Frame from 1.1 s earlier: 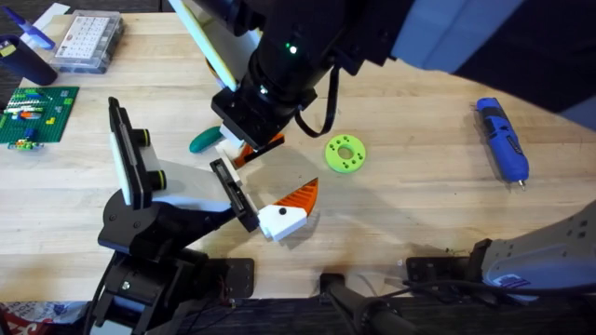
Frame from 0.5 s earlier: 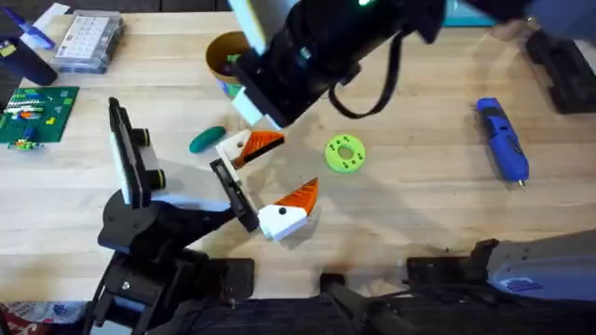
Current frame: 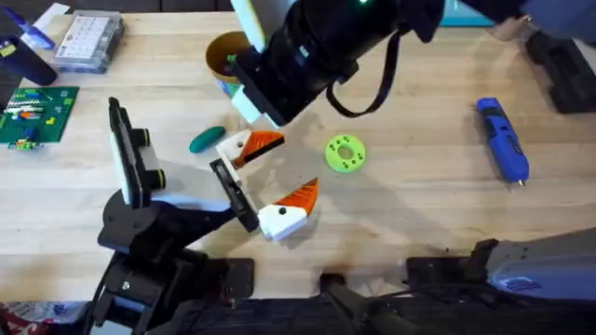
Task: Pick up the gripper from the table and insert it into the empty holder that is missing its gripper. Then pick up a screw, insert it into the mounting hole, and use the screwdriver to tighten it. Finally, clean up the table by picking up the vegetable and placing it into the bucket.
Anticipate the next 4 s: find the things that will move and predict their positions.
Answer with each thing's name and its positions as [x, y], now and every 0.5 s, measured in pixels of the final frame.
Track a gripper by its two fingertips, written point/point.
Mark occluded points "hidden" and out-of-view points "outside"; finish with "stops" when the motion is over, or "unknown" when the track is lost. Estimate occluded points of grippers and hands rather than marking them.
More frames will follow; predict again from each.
right gripper: [262, 111]/[265, 106] [254, 122]/[258, 117] [247, 135]/[251, 130] [244, 140]/[248, 135] [243, 142]/[246, 137] [242, 143]/[246, 139] [241, 144]/[245, 140] [240, 146]/[248, 137] [233, 154]/[258, 128]

